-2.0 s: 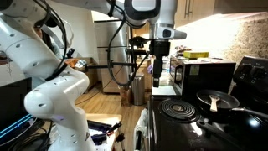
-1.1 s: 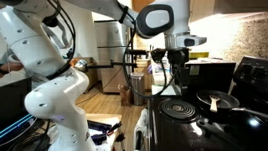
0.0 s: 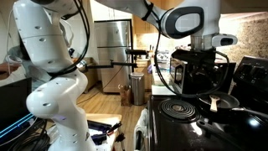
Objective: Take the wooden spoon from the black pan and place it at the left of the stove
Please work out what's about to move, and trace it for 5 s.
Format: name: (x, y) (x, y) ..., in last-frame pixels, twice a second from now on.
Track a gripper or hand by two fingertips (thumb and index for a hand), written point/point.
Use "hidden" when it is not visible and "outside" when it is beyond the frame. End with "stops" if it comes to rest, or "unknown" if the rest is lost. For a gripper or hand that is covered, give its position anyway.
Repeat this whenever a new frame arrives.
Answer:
wooden spoon: (214, 103) (214, 103) (214, 103) (214, 103) (214, 103) (214, 103) (214, 103) (216, 104) (220, 100) (213, 91) (196, 86)
human hand on the left: (14, 64)/(19, 67) (25, 63)/(29, 66) (23, 65)/(27, 67) (20, 68)/(25, 70) (25, 72)/(30, 74) (28, 74)/(33, 77) (28, 75)/(33, 77) (27, 74)/(31, 76) (17, 67)/(22, 71) (8, 63)/(13, 66) (7, 63)/(12, 65)
human hand on the right: outside (35, 44)/(36, 39) (36, 45)/(37, 40) (36, 46)/(37, 41) (36, 46)/(37, 42) (35, 46)/(37, 42) (36, 46)/(37, 42) (35, 46)/(37, 42) (35, 46)/(36, 42) (32, 45)/(33, 41) (29, 45)/(31, 40)
gripper: (213, 90)/(195, 82) (216, 94)/(196, 85) (226, 94)/(205, 86) (226, 95)/(205, 88) (225, 102)/(204, 95) (223, 110)/(202, 103) (224, 117)/(204, 110) (223, 116)/(212, 112) (224, 112)/(218, 110) (219, 101)/(212, 99) (199, 92)/(193, 90)

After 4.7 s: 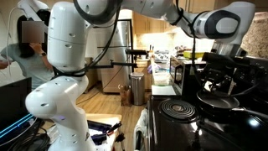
wooden spoon: (207, 85) (187, 86) (170, 87) (162, 87) (163, 87) (167, 86) (171, 87) (170, 87) (169, 86) (167, 86) (165, 87)
human hand on the left: (5, 62)/(10, 64) (8, 63)/(13, 66) (8, 63)/(12, 66) (4, 63)/(8, 66) (3, 62)/(7, 65) (15, 64)/(19, 67) (24, 65)/(29, 68) (14, 64)/(19, 67) (5, 63)/(9, 66) (12, 61)/(17, 64) (19, 64)/(24, 68)
human hand on the right: (30, 45)/(32, 40) (28, 44)/(31, 40) outside outside outside (19, 44)/(21, 40) stops
gripper: (210, 94)/(203, 92) (186, 95)/(181, 93) (172, 96)/(167, 95) (164, 94)/(160, 94) (166, 95)/(161, 95) (172, 91)/(168, 92) (173, 94)/(169, 94) (171, 93)/(167, 93) (169, 92)/(166, 92) (167, 91)/(163, 91) (163, 91)/(160, 91)

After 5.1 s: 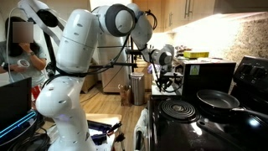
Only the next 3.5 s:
human hand on the left: (21, 65)/(26, 69) (22, 65)/(28, 69) (20, 65)/(26, 69) (10, 62)/(15, 65) (3, 61)/(8, 64) outside outside outside
human hand on the right: (19, 44)/(21, 39) (20, 44)/(22, 39) (20, 44)/(22, 39) (19, 44)/(21, 40) (17, 44)/(18, 40) (13, 44)/(14, 40) (9, 45)/(10, 41) (11, 46)/(12, 42)
gripper: (164, 92)/(160, 92) (165, 94)/(162, 94) (165, 95)/(161, 94) (170, 93)/(160, 92) (176, 89)/(165, 88) (171, 89)/(159, 87) (170, 95)/(158, 92) (178, 98)/(165, 94)

